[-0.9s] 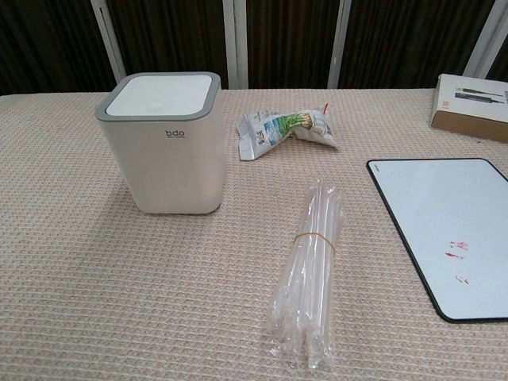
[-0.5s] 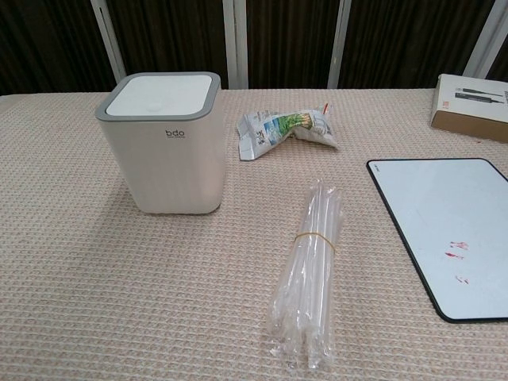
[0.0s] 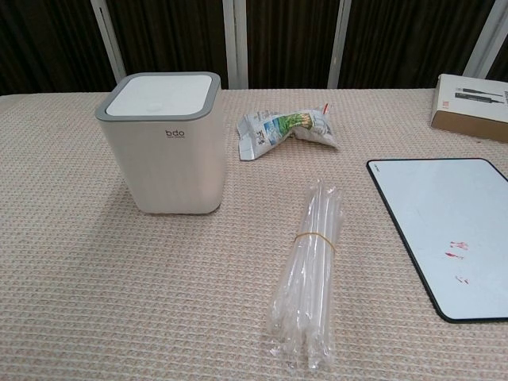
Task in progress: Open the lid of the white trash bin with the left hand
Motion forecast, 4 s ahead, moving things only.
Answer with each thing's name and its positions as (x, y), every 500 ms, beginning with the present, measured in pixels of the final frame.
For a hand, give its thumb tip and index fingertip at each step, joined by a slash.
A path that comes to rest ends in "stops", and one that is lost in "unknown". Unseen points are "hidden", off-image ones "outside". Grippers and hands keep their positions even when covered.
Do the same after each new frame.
white trash bin lid: (160, 95) (160, 95) (160, 95) (160, 95) (160, 95) (160, 95) (157, 83) (161, 63) (164, 52)
left robot hand: outside outside outside (32, 73)/(89, 54) (85, 102)/(132, 86) (110, 122)/(154, 106) (106, 108)/(149, 77) outside outside

